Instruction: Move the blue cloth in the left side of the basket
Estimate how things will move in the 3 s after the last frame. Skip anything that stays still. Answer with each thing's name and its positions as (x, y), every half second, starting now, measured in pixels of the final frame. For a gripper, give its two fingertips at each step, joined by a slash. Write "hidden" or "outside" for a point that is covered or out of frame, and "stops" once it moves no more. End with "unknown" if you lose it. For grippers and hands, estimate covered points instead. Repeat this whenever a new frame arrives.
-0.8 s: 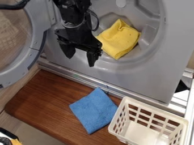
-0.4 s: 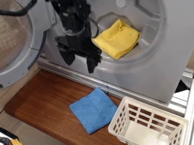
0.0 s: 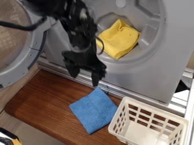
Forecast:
blue cloth: (94, 110) (94, 110) (94, 110) (94, 110) (85, 106) (75, 100) (69, 97)
black robot gripper: (74, 78)/(95, 87) (77, 88)/(96, 97) (80, 98)/(98, 107) (82, 108)/(99, 118) (74, 106)/(90, 114) (63, 100)/(79, 107) (56, 97)/(72, 102)

